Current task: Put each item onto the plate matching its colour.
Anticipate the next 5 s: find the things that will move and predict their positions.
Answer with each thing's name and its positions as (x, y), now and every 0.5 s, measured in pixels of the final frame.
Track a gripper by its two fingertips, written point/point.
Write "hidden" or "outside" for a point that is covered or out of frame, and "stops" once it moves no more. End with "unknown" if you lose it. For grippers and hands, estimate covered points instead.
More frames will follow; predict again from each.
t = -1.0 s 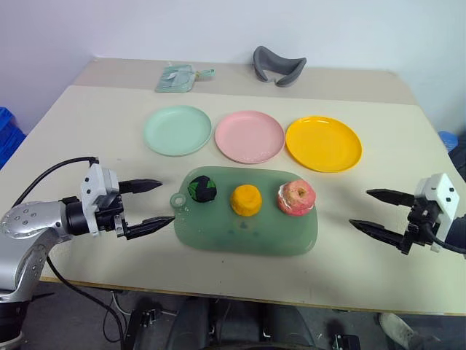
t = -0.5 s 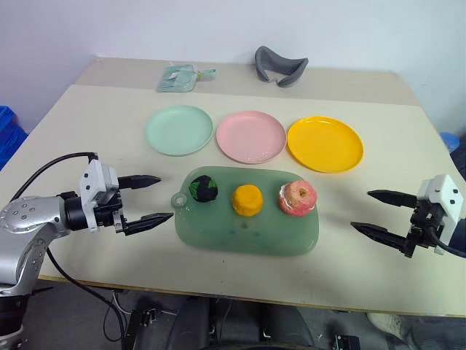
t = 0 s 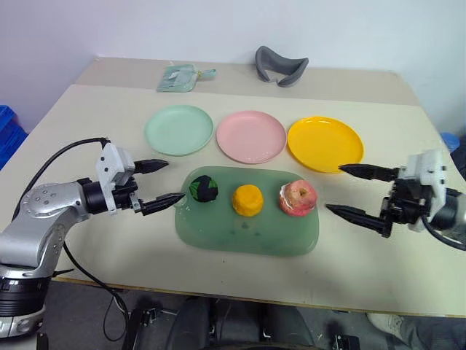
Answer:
green and black ball: (203, 189) (203, 189) (203, 189) (197, 141) (173, 129) (172, 131) (172, 131) (172, 131) (169, 132) (170, 131) (166, 132)
yellow-orange round lump: (247, 200) (247, 200) (247, 200) (247, 200) (247, 200) (247, 200) (247, 200) (247, 200) (242, 199) (242, 106) (275, 121)
left gripper: (170, 163)/(186, 194) (197, 170)/(216, 195) (207, 175)/(224, 194) (198, 132)/(209, 143) (167, 123)/(183, 129) (189, 125)/(211, 134) (199, 149)/(219, 171) (194, 181)/(207, 211) (182, 191)/(191, 229) (175, 168)/(195, 195) (175, 164)/(197, 191)
right gripper: (338, 167)/(325, 206) (292, 170)/(286, 209) (273, 157)/(268, 196) (270, 155)/(264, 195) (266, 143)/(258, 182) (264, 148)/(256, 186) (253, 162)/(248, 199) (236, 179)/(236, 215) (239, 184)/(238, 211) (251, 92)/(232, 120) (286, 104)/(267, 120)

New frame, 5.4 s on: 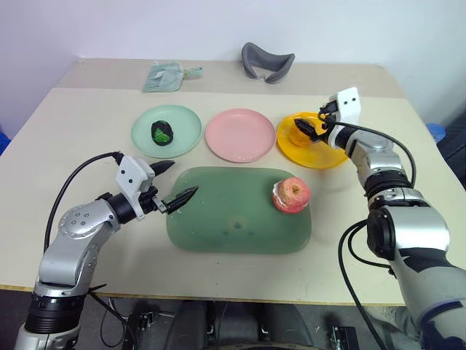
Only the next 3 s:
pink-red apple: (291, 195) (295, 196) (293, 190) (278, 158) (252, 128) (248, 135) (252, 135)
left gripper: (175, 162)/(199, 187) (179, 180)/(190, 216) (186, 183)/(196, 221) (183, 178)/(196, 213) (176, 168)/(197, 195) (163, 164)/(190, 189) (155, 178)/(182, 199)
right gripper: (315, 114)/(294, 120) (312, 140)/(294, 161) (299, 166)/(282, 188) (285, 138)/(266, 159) (259, 112)/(240, 128) (251, 118)/(232, 134) (305, 146)/(285, 168)

